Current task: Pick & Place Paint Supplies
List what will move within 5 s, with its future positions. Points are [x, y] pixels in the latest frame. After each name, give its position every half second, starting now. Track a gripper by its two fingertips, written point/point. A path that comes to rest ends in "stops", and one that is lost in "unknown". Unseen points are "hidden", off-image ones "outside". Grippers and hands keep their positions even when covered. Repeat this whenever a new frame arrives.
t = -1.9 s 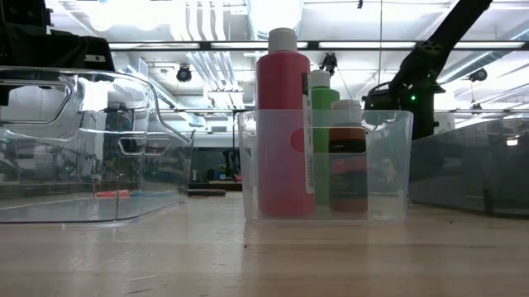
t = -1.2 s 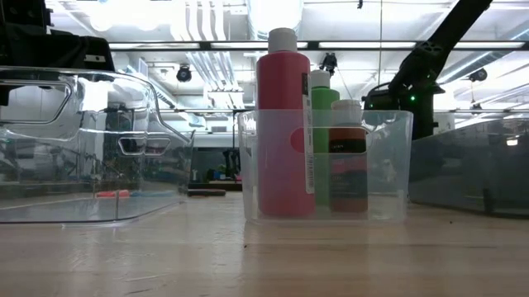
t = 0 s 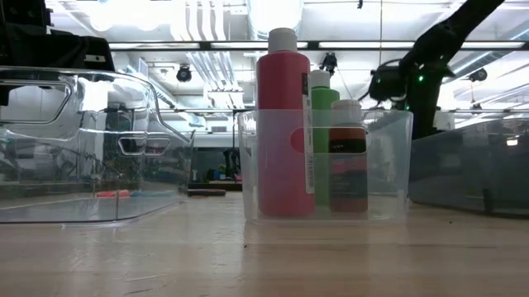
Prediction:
dark paintbrush with tan bristles: hidden [397, 132] [402, 103] [423, 97] [442, 97] hidden hidden hidden hidden hidden hidden
robot's right gripper: [405, 173]/[406, 173] [392, 134]/[393, 134] [385, 97]/[386, 97] [388, 85]/[388, 86] [410, 94]/[411, 94] [447, 99]/[447, 99] [451, 123]/[452, 123] [464, 158]/[464, 158] [471, 175]/[471, 175] [493, 196]/[494, 197] [491, 195]/[492, 195]

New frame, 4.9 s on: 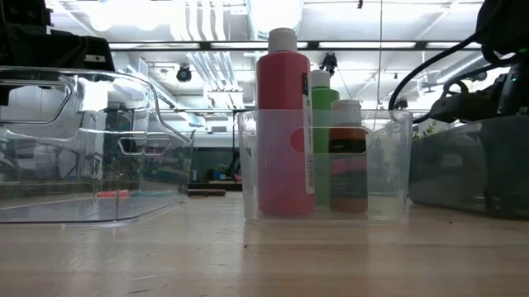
robot's right gripper: [491, 195]/[492, 195] [478, 190]/[495, 194] [468, 166]/[484, 171] [425, 84]/[435, 91] [409, 92]/[418, 94] [392, 128]/[400, 129] [392, 165]/[399, 165] [385, 181]/[392, 181] [385, 193]/[392, 192] [385, 194]/[392, 193] [382, 184]/[389, 184]

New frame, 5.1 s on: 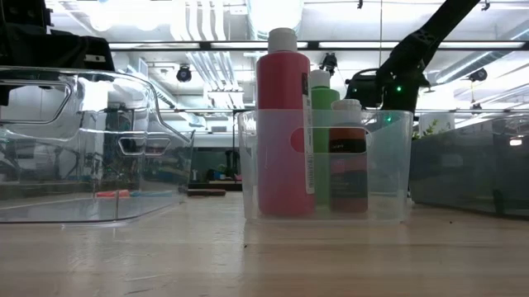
robot's right gripper: [384, 185]/[390, 185] [391, 190]/[398, 189] [393, 193]/[400, 193] [390, 194]/[398, 194] [393, 194]/[400, 193] [387, 187]/[394, 186] [382, 186]/[389, 185] [385, 192]/[392, 192] [390, 197]/[397, 197] [396, 198]/[396, 198] [395, 197]/[396, 197]

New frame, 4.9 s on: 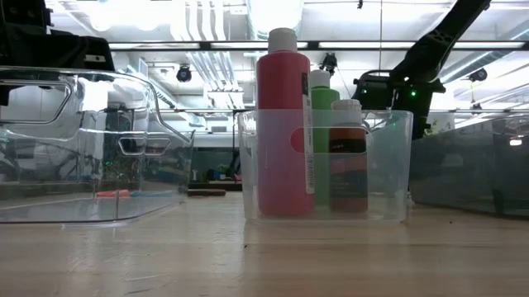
long paintbrush with brown bristles: hidden hidden hidden [383, 59] [396, 45] [450, 51] [484, 101] [489, 123] hidden hidden hidden
robot's right gripper: [396, 198]/[396, 198] [391, 184]/[392, 184] [366, 139]/[367, 139] [360, 77]/[360, 77] [371, 47]/[371, 47] [418, 59]/[418, 59] [451, 103]/[451, 104] [459, 131]/[460, 131] [456, 148]/[456, 149] [465, 181]/[465, 181] [466, 188]/[467, 188]

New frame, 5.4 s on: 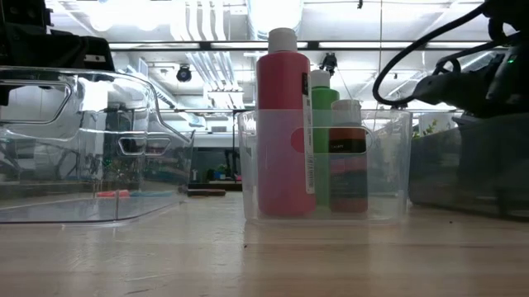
robot's right gripper: [462, 185]/[463, 185] [459, 183]/[460, 184] [449, 180]/[468, 187] [437, 143]/[454, 151] [406, 63]/[414, 75] [385, 93]/[393, 99] [383, 136]/[391, 138] [381, 176]/[389, 175] [381, 192]/[389, 191] [383, 196]/[389, 195] [386, 195]/[387, 195]

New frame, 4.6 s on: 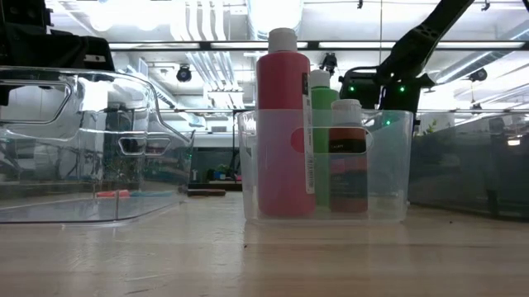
robot's right gripper: [384, 196]/[388, 195] [386, 195]/[387, 195] [375, 181]/[375, 181] [359, 124]/[359, 124] [366, 80]/[367, 81] [416, 100]/[417, 100] [462, 124]/[463, 125] [476, 162]/[477, 163] [489, 177]/[490, 177] [479, 176]/[485, 178] [469, 166]/[485, 170]

